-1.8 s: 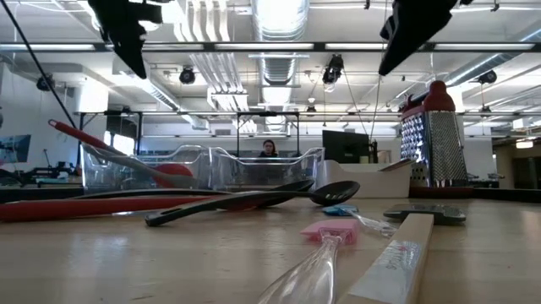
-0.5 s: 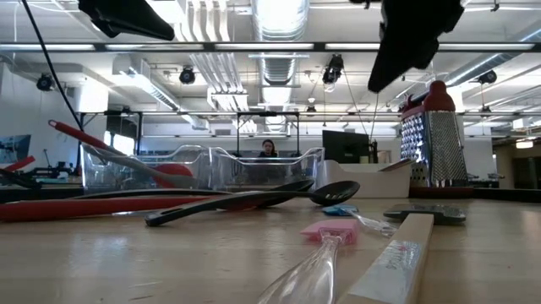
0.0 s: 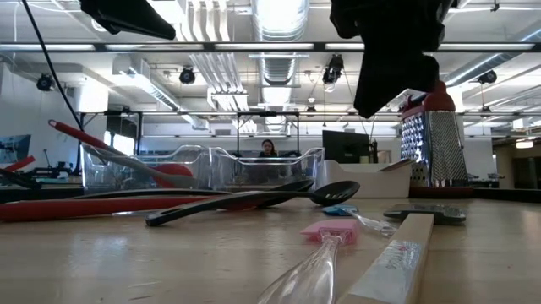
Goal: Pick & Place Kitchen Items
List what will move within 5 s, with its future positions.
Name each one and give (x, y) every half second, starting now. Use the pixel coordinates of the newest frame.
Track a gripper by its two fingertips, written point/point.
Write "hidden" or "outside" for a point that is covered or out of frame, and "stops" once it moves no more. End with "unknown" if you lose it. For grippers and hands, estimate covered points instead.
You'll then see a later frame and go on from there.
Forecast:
blue silicone spatula with clear handle: (362, 220) (362, 220) (362, 220) (362, 220) (362, 220) (361, 220) (359, 220) (389, 207) (401, 195) (374, 103) (336, 28)
dark spatula with wooden handle: (406, 247) (406, 247) (406, 247) (406, 247) (406, 247) (406, 247) (406, 247) (461, 232) (463, 240) stops
robot's left gripper: (170, 32)/(169, 30) (169, 32)/(169, 30) (169, 33)/(169, 31) (169, 33)/(169, 31) (169, 32)/(169, 31) (169, 32)/(169, 31) (170, 32)/(169, 30) (170, 32)/(169, 30) (169, 32)/(169, 30) (169, 33)/(169, 31) (201, 6)/(201, 3)
robot's right gripper: (358, 112)/(362, 117) (337, 110)/(353, 127) (337, 191)/(359, 200) (337, 204)/(358, 208) (320, 188)/(345, 195) (322, 205)/(352, 212) (334, 235)/(362, 235) (352, 236)/(359, 235) (340, 205)/(341, 205) (327, 109)/(328, 109) outside

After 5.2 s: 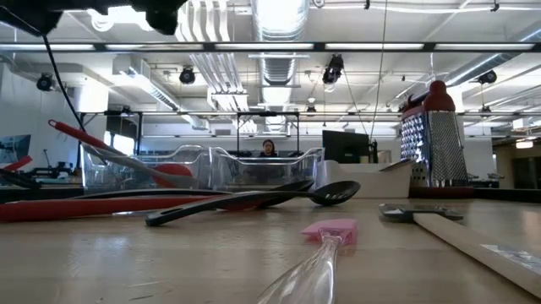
blue silicone spatula with clear handle: (318, 2) (315, 4) (317, 5) hidden hidden hidden hidden (268, 13) (262, 106) (265, 152) (270, 165)
robot's left gripper: outside outside outside outside outside outside outside (252, 56)/(252, 56) (240, 127)/(240, 127) (246, 163)/(246, 163) (249, 159)/(246, 163)
robot's right gripper: outside outside outside outside outside outside outside outside (332, 27)/(333, 31) (334, 23)/(335, 27) (334, 24)/(335, 27)

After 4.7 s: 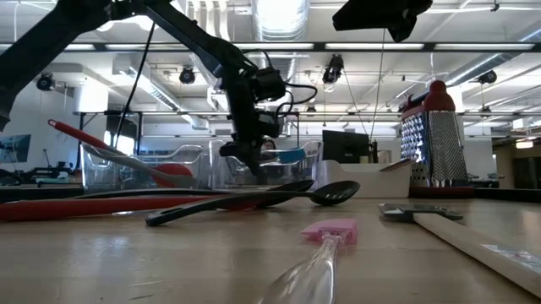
blue silicone spatula with clear handle: (270, 160) (270, 168) (270, 175) (270, 181) stops
robot's left gripper: (248, 165)/(247, 166) (247, 149)/(243, 154) (243, 70)/(244, 75) outside outside (47, 102)/(30, 96) (34, 132)/(10, 128) (23, 159)/outside (23, 192)/(1, 196) (20, 209)/(4, 214) (19, 210)/(16, 211)

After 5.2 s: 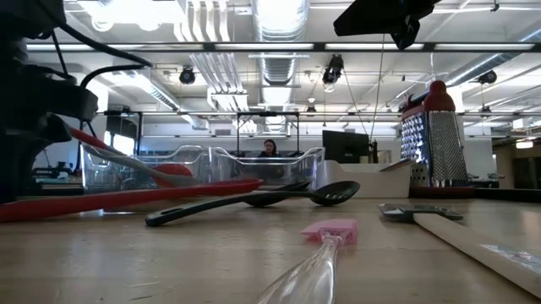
green knife: (100, 204) (91, 139) (179, 71) hidden hidden hidden hidden hidden hidden (360, 73) (368, 113)
robot's left gripper: outside (8, 117)/(4, 118) (123, 89)/(122, 90) outside outside outside outside outside (284, 15)/(282, 1) outside (232, 6)/outside
robot's right gripper: (335, 29)/(336, 32) (336, 32)/(337, 35) outside outside outside outside outside outside (345, 14)/(346, 15) (368, 97)/(369, 97) (396, 130)/(396, 130)

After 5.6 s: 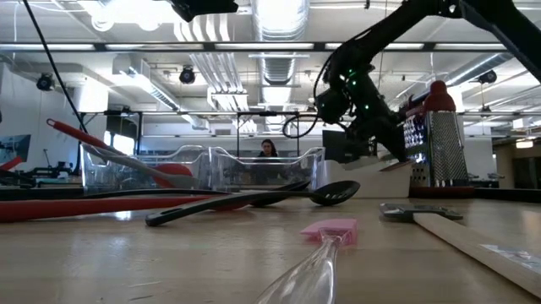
green knife: (377, 160) (383, 165) (387, 167) stops
black serving spoon: (192, 194) (192, 194) (192, 194) (192, 194) (192, 194) (192, 194) (192, 194) (192, 194) (191, 194) (183, 177) (170, 135)
robot's left gripper: (231, 8)/outside (230, 11)/(228, 2) (220, 30)/(217, 23) (180, 108)/(173, 108) (174, 162)/(165, 169) (171, 186)/(162, 191) (169, 178)/(161, 180) (161, 177)/(154, 177) (153, 186)/(147, 186) (141, 201)/(135, 203) (142, 159)/(137, 161)
robot's right gripper: (404, 159)/(404, 159) (396, 164)/(397, 163) (390, 156)/(393, 154) (376, 105)/(379, 104) (380, 38)/(382, 40) (383, 33)/(385, 35) (388, 47)/(390, 49) stops

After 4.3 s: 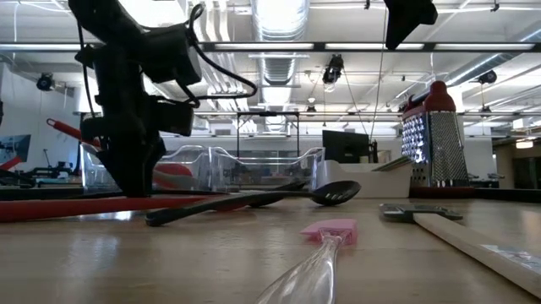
black serving spoon: (188, 194) (175, 152) (162, 110) (139, 92) (118, 116) (121, 144) (123, 157) stops
robot's left gripper: (144, 198)/(137, 200) (144, 189)/(140, 191) (133, 98)/(129, 100) (117, 84)/(114, 86) (92, 105)/(89, 107) (100, 130)/(96, 131) (104, 128)/(93, 133) (134, 101)/(133, 104) (184, 65)/(183, 60) (179, 58)/(164, 46) (173, 113)/(162, 105)
robot's right gripper: (389, 48)/(390, 50) (388, 48)/(390, 49) (388, 48)/(390, 49) (387, 48)/(389, 49) (387, 49)/(389, 50) (387, 49)/(389, 51) (391, 57)/(392, 58) (383, 55)/(384, 56) (376, 26)/(376, 29) outside outside/(395, 0)

